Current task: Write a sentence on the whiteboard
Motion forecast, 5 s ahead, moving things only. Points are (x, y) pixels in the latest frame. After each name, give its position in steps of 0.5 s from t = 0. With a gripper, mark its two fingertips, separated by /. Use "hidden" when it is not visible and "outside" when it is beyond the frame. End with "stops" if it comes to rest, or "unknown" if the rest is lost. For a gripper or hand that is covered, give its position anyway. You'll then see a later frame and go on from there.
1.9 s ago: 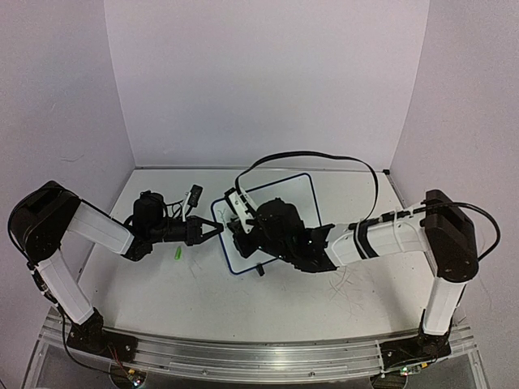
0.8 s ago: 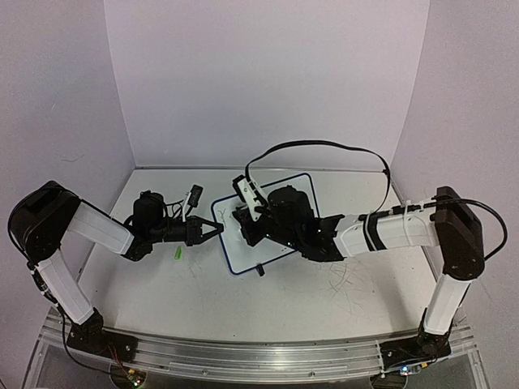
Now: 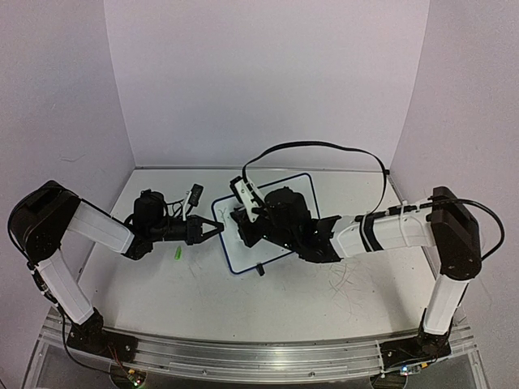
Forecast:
whiteboard marker: (235, 216) (235, 219) (236, 222) (238, 220) (238, 217) (237, 216) (239, 215) (242, 212) (246, 209) (244, 210) (242, 211)
robot's right gripper: (234, 213)/(235, 212) (234, 217)/(235, 216) (236, 219)/(238, 218) (238, 217)/(240, 216) (238, 215)/(240, 214) (237, 213)/(239, 212) (234, 212)/(236, 211) (243, 206)/(244, 205) (245, 208)/(246, 207) (242, 211)/(244, 210) (240, 209)/(242, 208)

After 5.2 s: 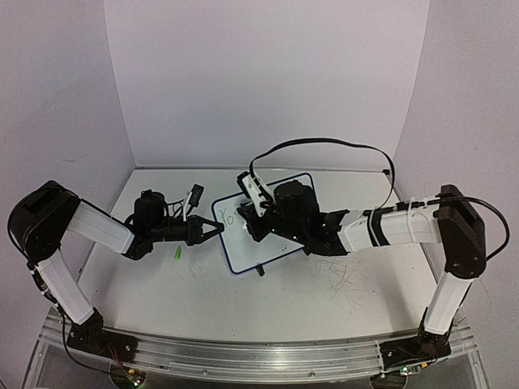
whiteboard marker: (242, 211) (241, 212) (241, 215) (242, 219) (242, 219) (242, 219) (243, 215) (243, 214) (243, 214) (247, 216) (252, 218)

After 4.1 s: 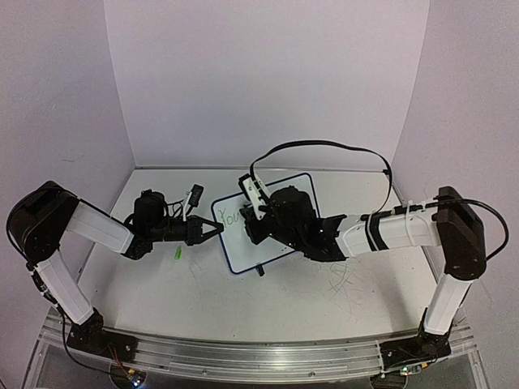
whiteboard marker: (243, 214) (248, 216) (253, 219) (256, 217) (255, 206) (254, 199) (253, 205) (253, 211) (264, 205) (259, 207) (259, 204)
robot's right gripper: (243, 210)/(245, 209) (244, 212)/(245, 211) (245, 214)/(247, 213) (259, 206)/(261, 205) (253, 199)/(254, 197) (254, 195)/(256, 194) (256, 199)/(258, 198) (252, 208)/(253, 207) (262, 202)/(264, 201) (258, 205)/(260, 204) (258, 202)/(260, 201)

